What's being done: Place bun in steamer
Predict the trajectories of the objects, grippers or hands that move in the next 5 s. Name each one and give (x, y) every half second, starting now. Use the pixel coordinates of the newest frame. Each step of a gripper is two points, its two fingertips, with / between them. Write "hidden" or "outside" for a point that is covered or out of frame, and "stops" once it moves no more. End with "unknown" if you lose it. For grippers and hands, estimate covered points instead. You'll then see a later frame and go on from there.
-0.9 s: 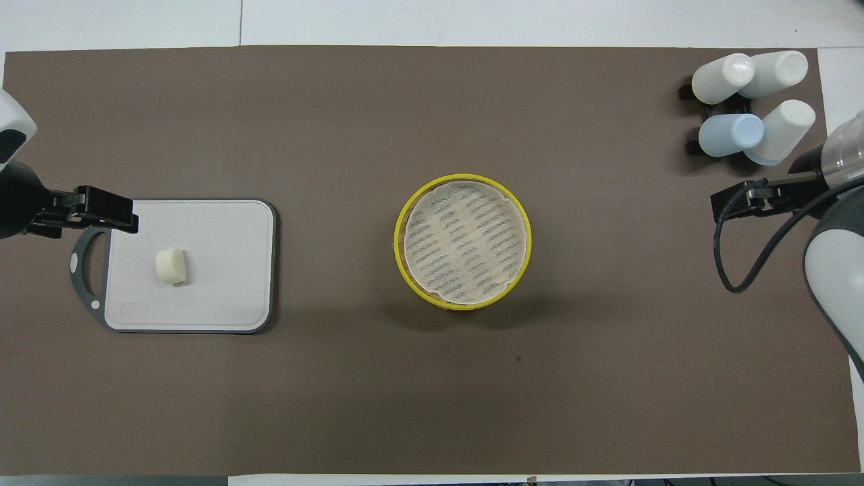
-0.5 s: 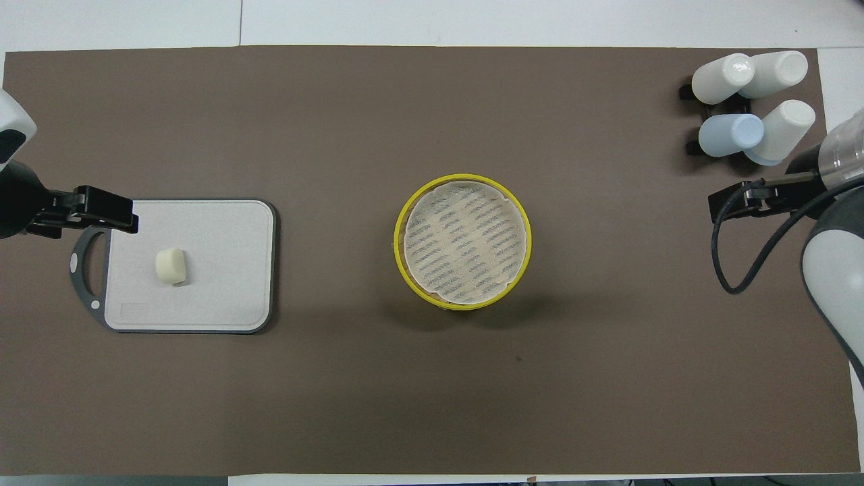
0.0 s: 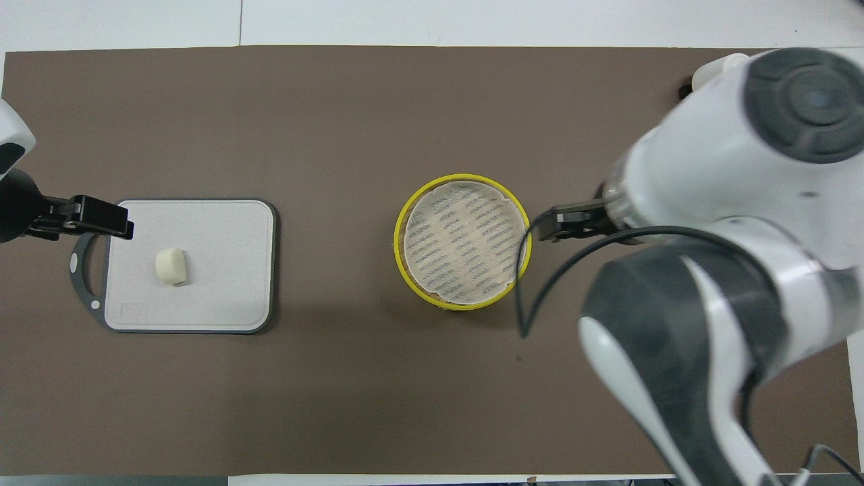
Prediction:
small white bun: (170, 266) (170, 266) (170, 266) (168, 265) (166, 258) (204, 216) (417, 217) hidden hidden (460, 259) hidden
yellow-rimmed woven steamer lid: (463, 242) (463, 242) (463, 242) (463, 242) (471, 239) (589, 200) (744, 177) (731, 180) (729, 180) (704, 176) (537, 215)
robot's left gripper: (125, 230)/(55, 231) (154, 262)/(100, 267) (184, 270)/(137, 275) (181, 269)/(147, 273) (172, 265)/(158, 266) (204, 214)/(188, 218) (433, 241)/(417, 246) (469, 264)/(455, 267) (477, 258)/(444, 268) (412, 216)/(362, 237) (194, 193)/(130, 207)
robot's right gripper: (624, 226)/(556, 233) (471, 231)/(414, 233) (428, 245)/(375, 250) (412, 255)/(380, 258) (400, 253)/(396, 253) (520, 206)/(515, 206) (686, 196)/(681, 197) (664, 203)/(659, 205) (664, 203)/(659, 204) (642, 200)/(637, 201) (441, 235)/(436, 236)

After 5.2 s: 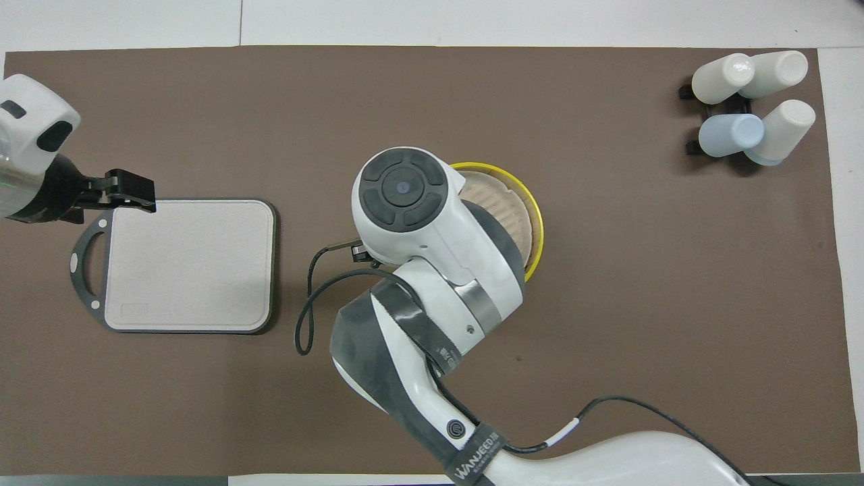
robot's left gripper: (148, 204)/(80, 215) (126, 229)/(53, 238) stops
robot's right gripper: (403, 251)/(398, 252) (395, 256)/(391, 257) (400, 258)/(396, 259) (399, 258)/(395, 259) (410, 256)/(387, 262) (490, 222)/(433, 228) (695, 207)/(628, 215) (754, 215)/(684, 225) (765, 224)/(694, 234) (777, 225)/(704, 234) (823, 223)/(749, 225)

